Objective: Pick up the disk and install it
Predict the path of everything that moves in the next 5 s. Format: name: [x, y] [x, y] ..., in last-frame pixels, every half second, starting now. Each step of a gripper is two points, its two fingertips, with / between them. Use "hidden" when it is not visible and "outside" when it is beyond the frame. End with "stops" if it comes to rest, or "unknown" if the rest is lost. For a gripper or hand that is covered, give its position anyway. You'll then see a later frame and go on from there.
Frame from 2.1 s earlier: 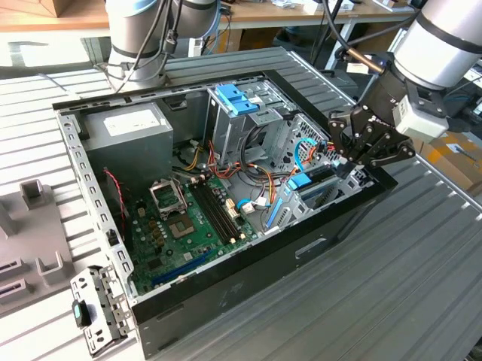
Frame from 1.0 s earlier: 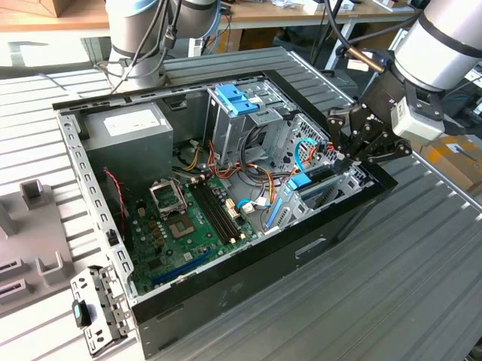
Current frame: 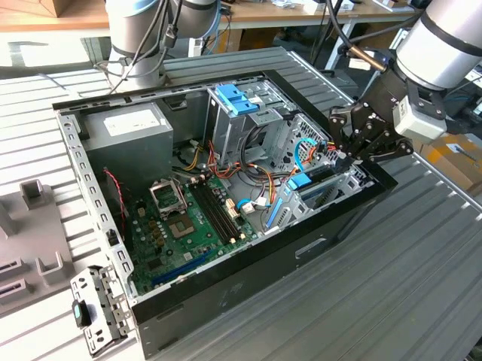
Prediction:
gripper: [341, 165]/[341, 166] [345, 162]/[346, 162] [349, 159]/[349, 160] [351, 157]/[351, 157] [352, 153]/[353, 153] [352, 153]/[353, 153] [346, 150]/[360, 156] [345, 148]/[363, 155] [348, 146]/[365, 153] [350, 143]/[367, 150] [350, 142]/[367, 148]

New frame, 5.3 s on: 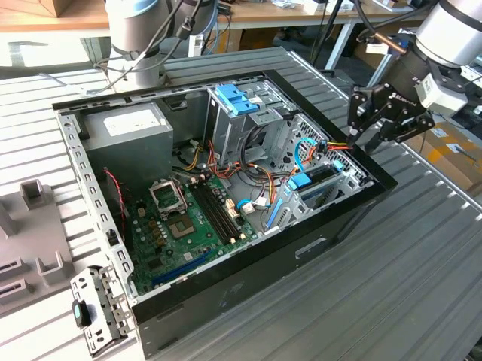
gripper: [350, 142]/[367, 148] [350, 143]/[367, 149] [350, 143]/[367, 149] [356, 146]/[361, 147] [356, 146]/[361, 147] [357, 144]/[362, 145] [358, 141]/[363, 142] [358, 140]/[362, 141] [350, 147]/[354, 148] [351, 144]/[355, 146] [353, 144]/[357, 145]

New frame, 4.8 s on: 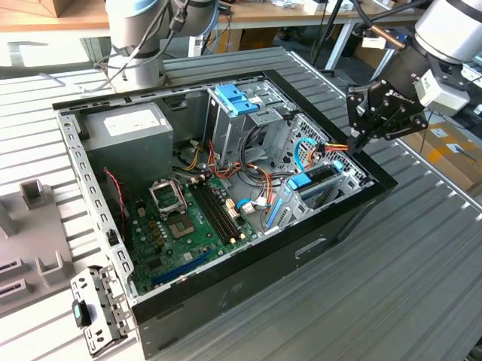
multicolored power cable with black connector: [326, 149] [327, 149] [328, 149] [328, 149] [328, 150] [328, 149] [328, 149] [327, 149] [325, 151] [321, 153] [316, 156]
gripper: [352, 144]/[356, 145] [354, 143]/[358, 144] [355, 144]/[359, 145] [354, 145]/[358, 147] [354, 148]/[358, 149] [355, 148]/[359, 150] [357, 145]/[360, 146] [353, 146]/[357, 148] [349, 148]/[353, 150] [346, 150]/[350, 152] [342, 154]/[345, 156]

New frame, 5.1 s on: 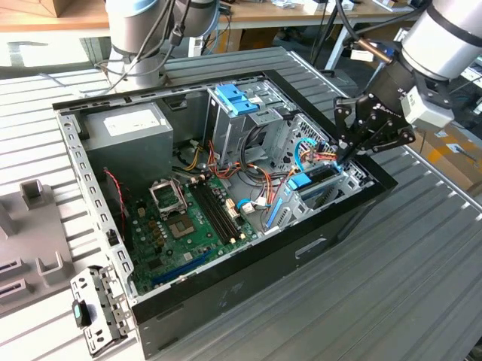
multicolored power cable with black connector: [316, 156] [308, 159] [303, 160] [303, 161] [303, 160] [303, 160] [304, 159] [304, 159] stops
gripper: [340, 155]/[344, 156] [333, 159]/[337, 161] stops

